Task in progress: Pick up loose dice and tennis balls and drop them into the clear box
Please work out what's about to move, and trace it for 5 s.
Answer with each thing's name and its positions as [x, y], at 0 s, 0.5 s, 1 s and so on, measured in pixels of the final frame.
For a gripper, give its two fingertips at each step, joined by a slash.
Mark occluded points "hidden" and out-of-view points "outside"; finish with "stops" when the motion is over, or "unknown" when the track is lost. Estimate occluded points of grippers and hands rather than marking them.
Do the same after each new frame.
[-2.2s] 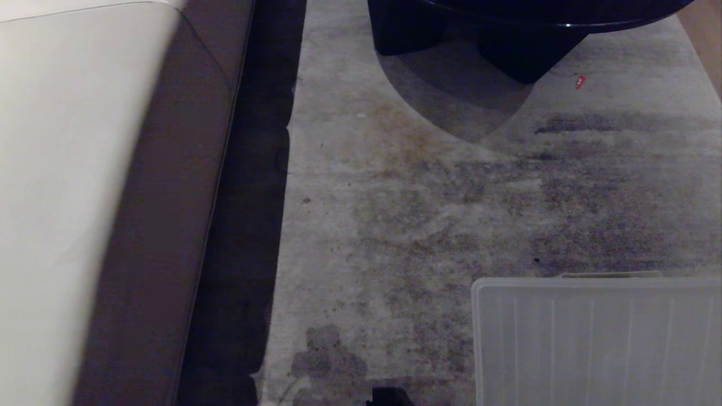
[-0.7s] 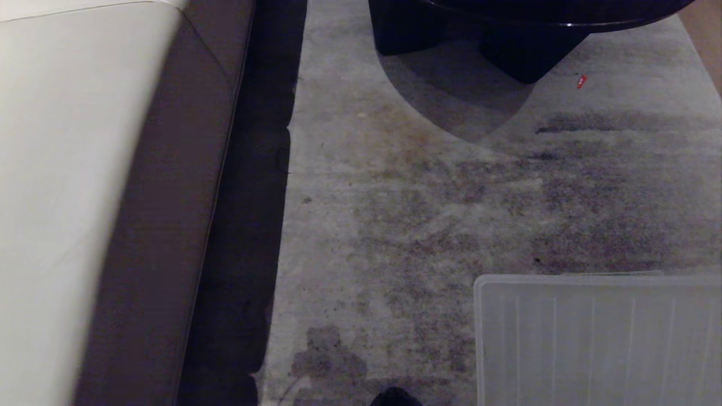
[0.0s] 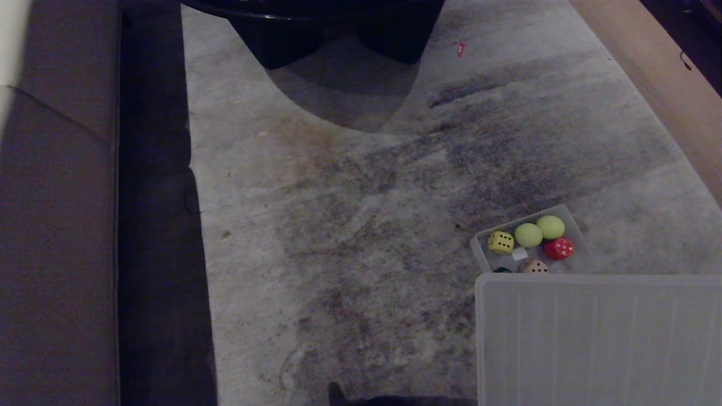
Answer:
clear plastic box lid: [606, 347] [604, 348] [599, 339] [569, 292] [540, 245] [529, 232] [531, 240] [533, 249] [539, 251] stops
robot's right gripper: outside outside outside [659, 299]/[660, 299] [607, 254]/[608, 254] [607, 252]/[608, 252] [601, 273]/[601, 273] [591, 266]/[591, 266] [600, 261]/[600, 261] stops

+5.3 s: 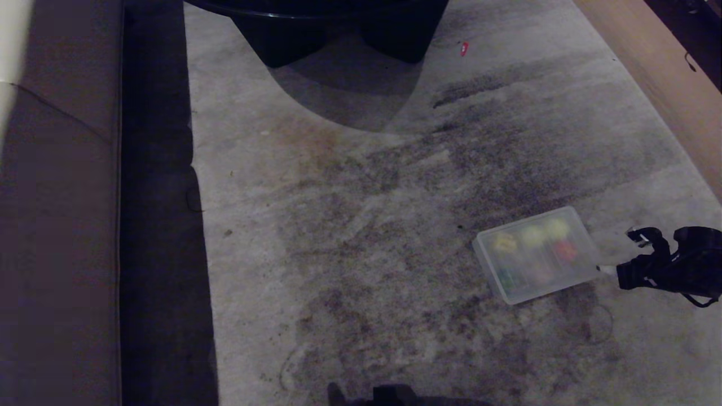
robot's right gripper: [599, 266]/[600, 266] [599, 266]/[599, 266] [600, 267]/[602, 266] [594, 272]/[613, 265] [599, 270]/[625, 259] [604, 268]/[631, 263] [647, 273]/[648, 272] [673, 356]/[674, 356] [679, 397]/[680, 397] [710, 393]/[711, 393] outside

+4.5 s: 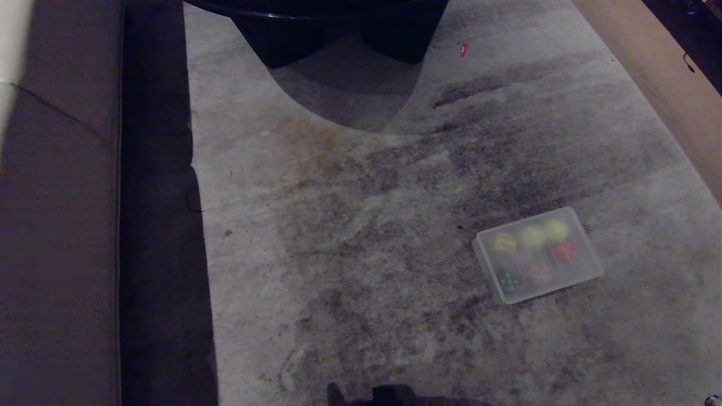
clear plastic box lid: [539, 254] [538, 255] [538, 256] [535, 260] [528, 272] [520, 286] [516, 301] [512, 316] [510, 331] [508, 348] [505, 363]
robot's right gripper: [712, 394]/[713, 393] outside stops

